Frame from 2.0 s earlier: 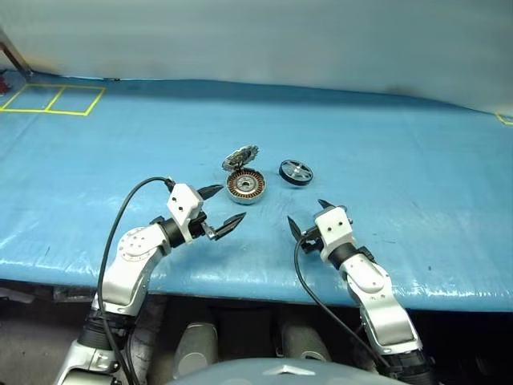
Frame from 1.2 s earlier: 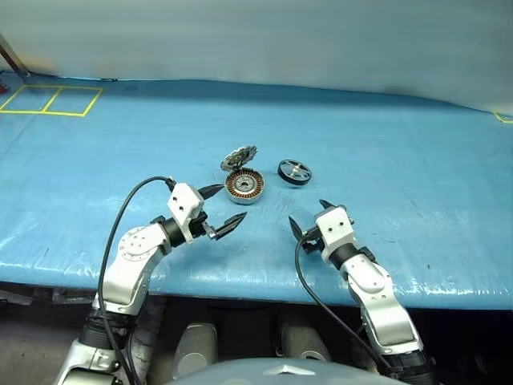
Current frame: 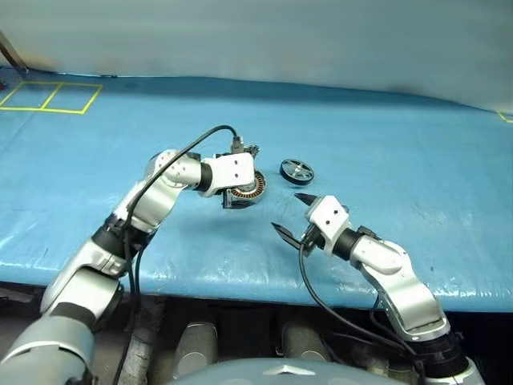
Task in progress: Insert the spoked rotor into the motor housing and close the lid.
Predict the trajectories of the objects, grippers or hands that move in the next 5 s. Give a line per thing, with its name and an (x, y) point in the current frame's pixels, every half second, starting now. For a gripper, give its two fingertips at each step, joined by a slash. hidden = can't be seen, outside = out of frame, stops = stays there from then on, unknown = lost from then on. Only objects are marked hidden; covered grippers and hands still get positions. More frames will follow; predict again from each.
round motor housing with copper coils: (245, 186) (245, 186) (245, 186) (245, 186) (245, 186) (243, 186) (241, 188) (244, 200) (250, 214) (259, 221) (260, 217)
silver motor lid: (240, 157) (240, 157) (240, 157) (240, 157) (240, 157) (240, 157) (240, 159) (244, 169) (250, 183) (264, 192) (272, 193)
left gripper: (258, 176)/(255, 203) (258, 186)/(240, 216) (257, 185)/(235, 214) (256, 184)/(231, 211) (253, 181)/(225, 206) (253, 183)/(225, 208) (251, 184)/(229, 204) (255, 194)/(232, 213) (262, 205)/(237, 225) (270, 212)/(243, 233) (271, 210)/(239, 233)
right gripper: (271, 222)/(294, 194) (275, 224)/(301, 199) (276, 224)/(302, 199) (276, 224)/(302, 200) (276, 225)/(301, 201) (277, 225)/(302, 202) (277, 226)/(302, 202) (283, 234)/(308, 210) (290, 243)/(315, 218) (291, 253)/(316, 227) (290, 249)/(315, 225)

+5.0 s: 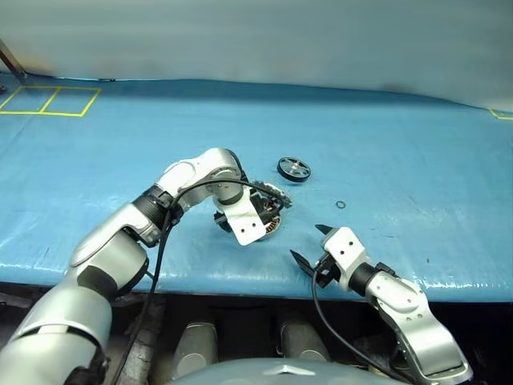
silver motor lid: (272, 193) (273, 192) (273, 192) (273, 192) (271, 189) (266, 182) (261, 176) (265, 183) stops
left gripper: (271, 210)/(239, 233) (265, 205)/(227, 256) (236, 168)/(239, 208) (209, 206)/(223, 237) (212, 211)/(229, 239) (217, 208)/(235, 236) (222, 207)/(239, 234) (222, 207)/(239, 235) (228, 200)/(244, 228) (228, 205)/(245, 232) (232, 206)/(248, 234)
right gripper: (290, 249)/(315, 225) (289, 250)/(314, 226) (276, 250)/(301, 223) (262, 247)/(278, 225) (261, 244)/(268, 235) (262, 238)/(268, 230) (272, 226)/(279, 219) (291, 221)/(300, 213) (304, 202)/(335, 190) (321, 198)/(356, 195) (320, 201)/(354, 199)

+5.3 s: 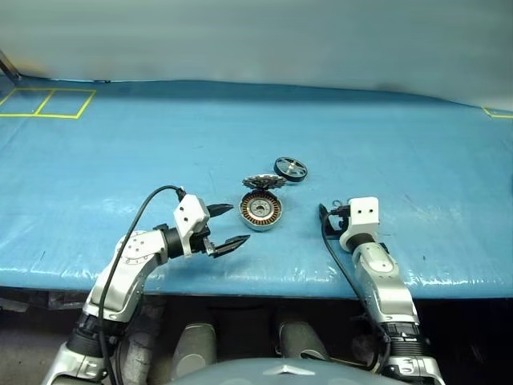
small dark washer: (338, 204) (336, 204) (327, 202) (324, 201) (324, 201) (323, 202) (291, 212) (253, 214) (262, 207) stops
left gripper: (234, 206)/(250, 235) (241, 207)/(257, 236) (239, 208)/(256, 236) (237, 207)/(254, 236) (237, 206)/(253, 235) (237, 205)/(253, 234) (235, 206)/(251, 236) (213, 202)/(232, 228) stops
right gripper: (320, 203)/(353, 201) (327, 202)/(342, 202) (324, 204)/(332, 204) (311, 200)/(331, 197) (310, 199)/(334, 197) (316, 201)/(329, 200) (287, 215)/(294, 208) (248, 218)/(256, 210) (260, 209)/(265, 205) stops

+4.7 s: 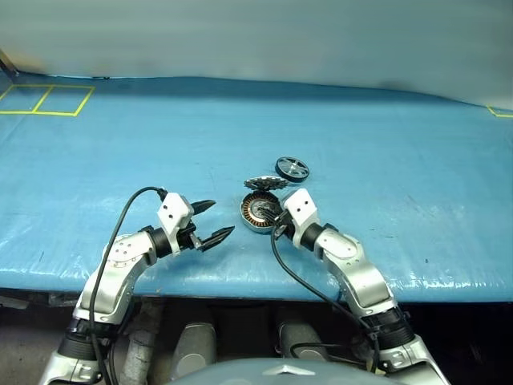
left gripper: (216, 202)/(235, 226) (216, 205)/(234, 229) (214, 208)/(232, 231) (214, 208)/(232, 232) (215, 209)/(233, 232) (218, 210)/(235, 233) (221, 209)/(238, 233) (222, 209)/(240, 233) (222, 205)/(240, 230) (216, 209)/(236, 232) (215, 213)/(236, 234)
right gripper: (258, 211)/(264, 207) (258, 211)/(264, 206) (257, 213)/(265, 208) (253, 212)/(269, 203) (255, 208)/(263, 203) (259, 210)/(264, 206) (262, 214)/(267, 210) (258, 212)/(262, 208) (303, 169)/(309, 162) (289, 164)/(297, 154) (285, 172)/(288, 162)

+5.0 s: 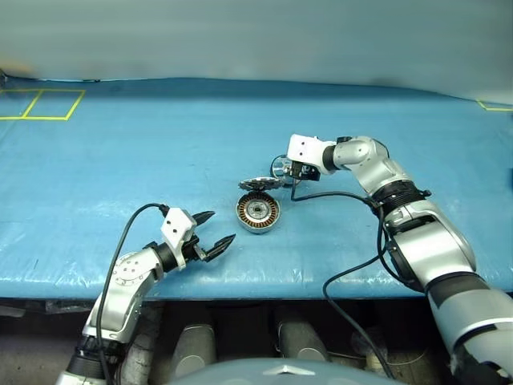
spoked rotor with black rim: (287, 170) (288, 171) (289, 174) (289, 176) (317, 181) (322, 212) (296, 208) (269, 204) (263, 203) (268, 202) (269, 202)
left gripper: (215, 213)/(236, 234) (215, 214)/(236, 237) (215, 213)/(236, 236) (218, 213)/(239, 235) (224, 209)/(244, 233) (229, 200)/(248, 226) stops
right gripper: (285, 172)/(288, 162) (286, 176)/(289, 164) (286, 179)/(289, 168) (285, 182)/(289, 171) (314, 188)/(319, 176) (320, 222)/(329, 204) (294, 219)/(304, 200) (269, 216)/(278, 197) (262, 213)/(269, 195) (267, 213)/(274, 195) (268, 214)/(275, 195)

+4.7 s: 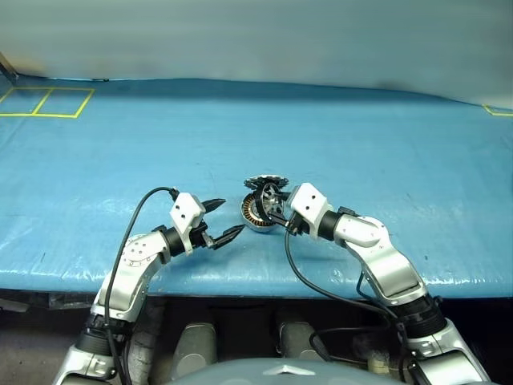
silver motor lid: (266, 183) (266, 183) (266, 183) (266, 183) (266, 183) (266, 183) (266, 184) (265, 185) (265, 185) (264, 191) (262, 202)
spoked rotor with black rim: (269, 202) (269, 203) (265, 206) (262, 209) stops
right gripper: (268, 213)/(275, 195) (268, 214)/(276, 195) (266, 218)/(275, 194) (263, 216)/(271, 196) (260, 208)/(265, 199) (261, 208)/(265, 204) (260, 213)/(263, 209) (254, 211)/(257, 208) (277, 189)/(280, 186) (284, 172)/(287, 169) (255, 191)/(259, 186)

